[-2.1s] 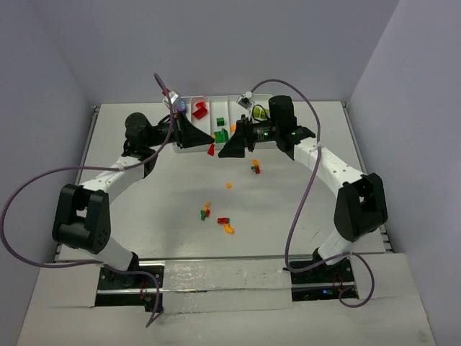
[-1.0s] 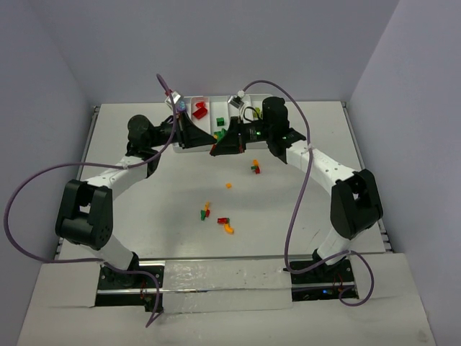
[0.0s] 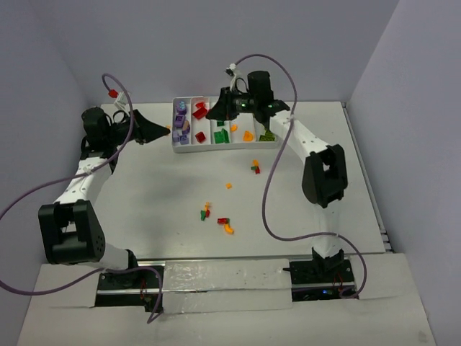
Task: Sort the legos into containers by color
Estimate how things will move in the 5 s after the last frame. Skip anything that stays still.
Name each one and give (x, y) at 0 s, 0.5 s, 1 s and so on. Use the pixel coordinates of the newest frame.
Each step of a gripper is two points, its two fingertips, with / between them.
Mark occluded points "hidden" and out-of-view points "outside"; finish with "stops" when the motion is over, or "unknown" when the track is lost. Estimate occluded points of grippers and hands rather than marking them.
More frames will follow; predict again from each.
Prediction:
red sloped lego: (207, 117) (202, 122) (202, 127) (202, 130) hidden hidden hidden (202, 130) stops
short orange lego: (168, 129) (169, 129) (178, 128) (184, 127) hidden hidden (241, 126) hidden (246, 125) stops
robot's left gripper: (168, 129)/(169, 129) (159, 139)/(161, 139) (156, 137)/(159, 137) (190, 125)/(192, 126) (231, 117)/(234, 118) (238, 113)/(241, 114) (231, 111)/(245, 116) (180, 99)/(197, 101) (154, 124)/(173, 125) (156, 127)/(174, 128) (156, 128)/(175, 129)
robot's right gripper: (206, 117)/(208, 116) (200, 132)/(203, 131) (194, 128)/(207, 124) (215, 109)/(231, 108) (271, 123)/(290, 122) (272, 129)/(291, 126) (272, 132)/(291, 128) (231, 168)/(246, 156) (226, 189)/(238, 179) (225, 189)/(235, 182) (225, 189)/(232, 184)

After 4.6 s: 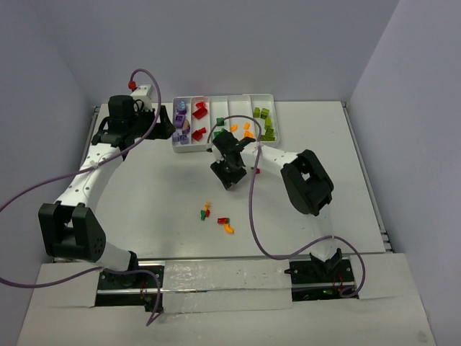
tiny square orange lego: (229, 187) (228, 186) hidden hidden (241, 132) (241, 132) (241, 132) (241, 132) (241, 132) (241, 132) hidden
oblong orange lego: hidden hidden (256, 163) (256, 163) (256, 163) hidden hidden hidden hidden (246, 165) (230, 162)
small green lego: (253, 168) hidden (253, 168) (253, 168) (253, 168) (253, 168) (253, 168) hidden hidden (247, 170) (232, 167)
robot's left gripper: (156, 127)/(174, 128) (156, 128)/(175, 129) (158, 129)/(178, 130) (159, 129)/(179, 132) (159, 130)/(179, 132) (158, 130)/(179, 132) (158, 130)/(178, 133) (158, 131)/(178, 133) (158, 129)/(178, 132) (171, 144)/(186, 146) (208, 160)/(218, 164)
robot's right gripper: (226, 189)/(234, 182) (226, 188)/(231, 184) (237, 159)/(240, 158) (245, 118)/(248, 117) (234, 125)/(247, 120) (253, 154)/(262, 149) (252, 174)/(262, 170) (254, 174)/(262, 171) (255, 169)/(259, 167) (251, 172)/(254, 171) (234, 171)/(237, 170)

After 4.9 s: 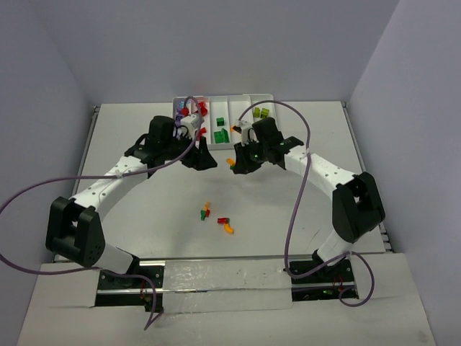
oblong orange lego: (230, 161) (230, 164) (229, 166) (229, 167) (229, 167) hidden (227, 168) (239, 163) (244, 159) (249, 156) (249, 157)
small green lego: (232, 167) hidden hidden hidden hidden hidden hidden hidden hidden hidden (219, 119)
small red lego: hidden hidden hidden hidden hidden (228, 173) (230, 173) (242, 169) (247, 165) (251, 162) (251, 162)
robot's left gripper: (207, 159)/(217, 164) (220, 167)/(227, 171) (224, 168)/(230, 172) (228, 169)/(228, 169) (229, 169)/(229, 169) (228, 162)/(228, 162) (225, 158)/(225, 158) (221, 129)/(221, 129) (218, 118)/(218, 118) (213, 105)/(213, 105) (210, 101)/(219, 103)
robot's right gripper: (235, 171)/(238, 169) (230, 173)/(233, 172) (229, 174)/(232, 173) (229, 175)/(232, 174) (230, 175)/(233, 174) (227, 178)/(230, 177) (231, 176)/(234, 175) (246, 169)/(249, 168) (251, 166)/(254, 165) stops

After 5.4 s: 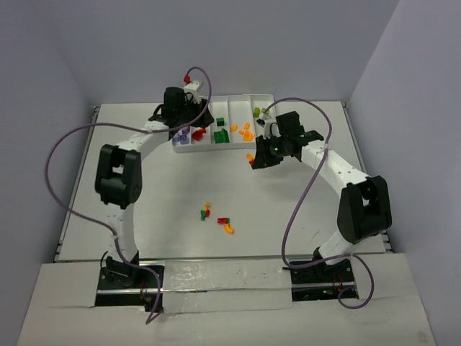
oblong orange lego: (250, 157) (235, 170) (230, 176) (224, 186) (223, 187) (223, 188) (223, 188) (222, 185) (206, 171) (171, 143) (169, 138)
small red lego: (252, 164) (239, 177) (236, 182) (230, 191) (229, 193) (229, 193) (229, 193) (229, 193) (221, 174) (204, 126) (204, 120)
robot's left gripper: (205, 117)/(214, 119) (210, 143)/(215, 154) (208, 164)/(209, 180) (210, 170)/(209, 182) (215, 177)/(213, 190) (219, 181)/(217, 192) (222, 186)/(221, 193) (224, 182)/(224, 183) (195, 169)/(195, 170) (168, 144)/(169, 145) (169, 139)/(170, 139)
robot's right gripper: (253, 166)/(256, 165) (241, 178)/(243, 178) (237, 184)/(237, 184) (231, 193)/(231, 193) (231, 194)/(231, 194) (230, 195)/(230, 195) (231, 195)/(231, 195) (231, 195)/(231, 196) (228, 176)/(229, 175) (203, 127)/(206, 126) (198, 125)/(201, 124)

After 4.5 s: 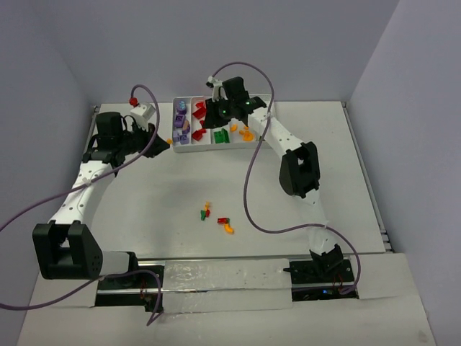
oblong orange lego: (169, 141) (169, 138) (178, 131) (207, 118) hidden hidden (243, 120) stops
robot's left gripper: (168, 144)/(169, 145) (169, 139)/(170, 139) (171, 136)/(172, 136) (222, 121)/(223, 122) (236, 116)/(237, 116) (231, 109)/(244, 113) (172, 100)/(185, 102) (160, 140)/(173, 142) stops
robot's right gripper: (203, 127)/(206, 126) (198, 125)/(201, 124) (190, 121)/(206, 119) (266, 89)/(287, 87) (270, 140)/(291, 137) (268, 148)/(288, 143) (241, 195)/(249, 186) (229, 230)/(233, 218) (230, 238)/(233, 228) (228, 236)/(234, 225) (228, 233)/(235, 219)

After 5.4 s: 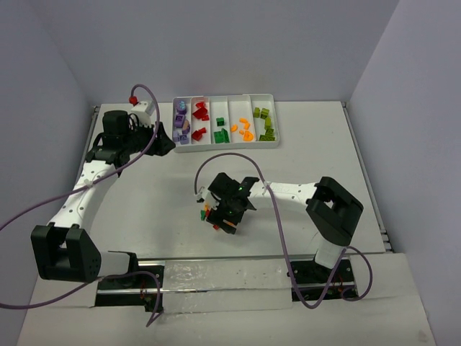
red rectangular lego: (218, 226) (218, 226) (217, 225) (219, 217) (221, 204) (221, 194) (220, 195) (220, 197) (220, 196) (220, 193) (222, 189)
curved orange lego: (228, 223) (228, 223) hidden hidden hidden (228, 201) stops
robot's left gripper: (162, 142)/(175, 144) (162, 142)/(175, 145) (162, 142)/(175, 145) (165, 144)/(177, 147) (193, 168)/(199, 171) (208, 181)/(213, 185) (214, 186)/(220, 195) (216, 186)/(221, 194) (218, 192)/(221, 196) (220, 193)/(221, 195) (221, 187)/(223, 189)
robot's right gripper: (227, 232)/(234, 214) (224, 233)/(227, 217) (225, 231)/(226, 222) (226, 226)/(228, 221) (224, 212)/(226, 208) (226, 202)/(227, 200) (224, 204)/(225, 203) stops

